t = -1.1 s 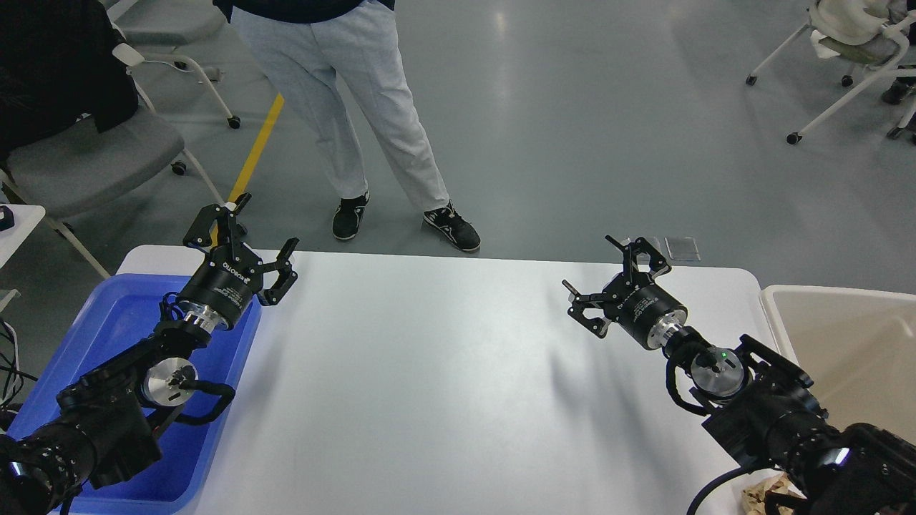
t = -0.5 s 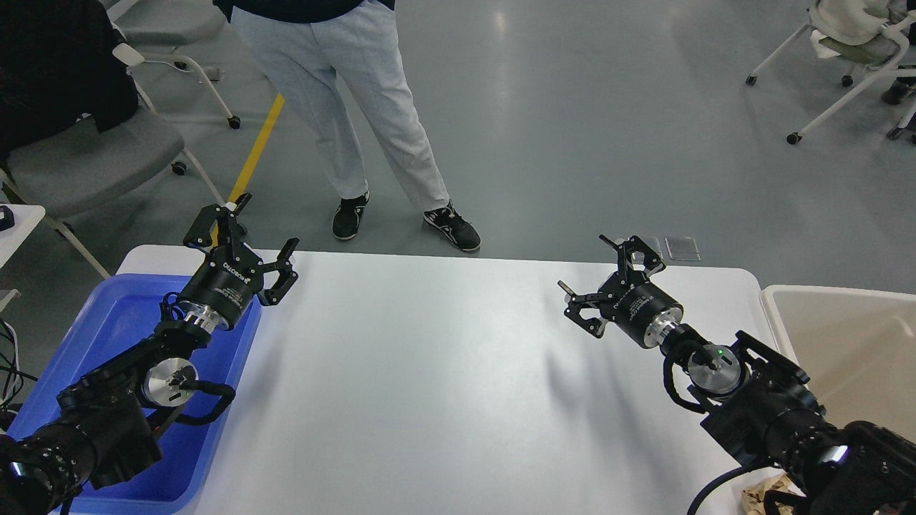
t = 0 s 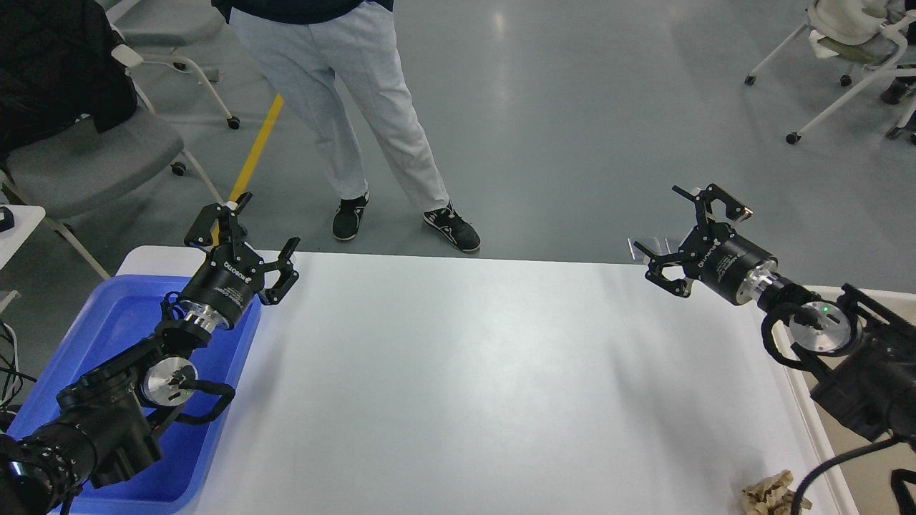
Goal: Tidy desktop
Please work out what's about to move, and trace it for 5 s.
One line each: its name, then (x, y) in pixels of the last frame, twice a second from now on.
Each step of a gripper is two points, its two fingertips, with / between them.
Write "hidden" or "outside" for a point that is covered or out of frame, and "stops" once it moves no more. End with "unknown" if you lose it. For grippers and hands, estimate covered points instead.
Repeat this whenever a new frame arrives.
crumpled brown paper: (774, 498) (774, 498) (774, 498) (774, 498) (774, 498) (774, 498) (772, 498) (765, 498) (761, 498) (746, 493) (754, 477)
robot's right gripper: (682, 186)/(644, 235) (707, 180)/(709, 236) (750, 300)/(796, 328) (810, 381)/(875, 394) (795, 429)/(859, 438) (768, 461)/(829, 471) (745, 479)/(803, 488) (731, 489)/(787, 499) (721, 489)/(776, 499) (733, 493)/(733, 493) (737, 475)/(737, 475)

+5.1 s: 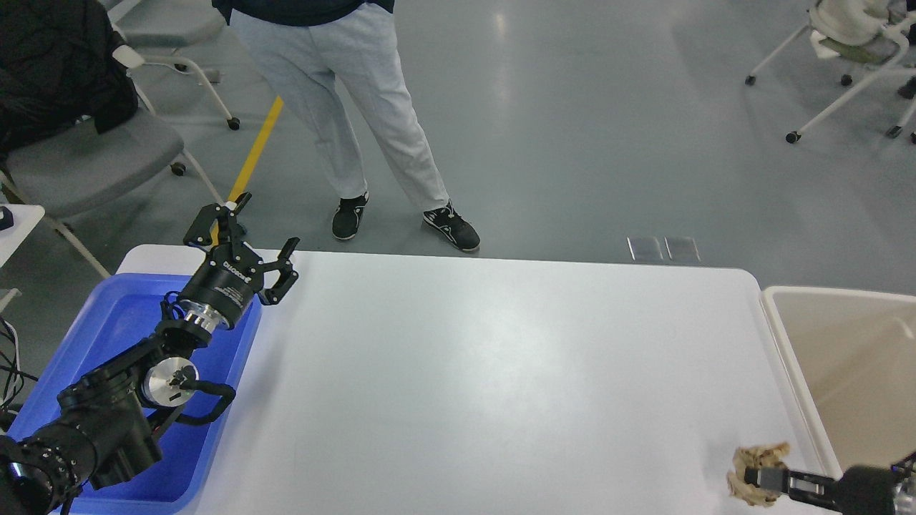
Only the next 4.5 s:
crumpled brown paper: (757, 473) (852, 402) (902, 356) hidden hidden (877, 388) (879, 392) (880, 396) hidden hidden
robot's right gripper: (744, 467)/(744, 467) (841, 388)/(841, 388) outside outside outside outside outside/(887, 422) outside/(892, 422) (911, 305)/(878, 355) (814, 156)/(766, 204)

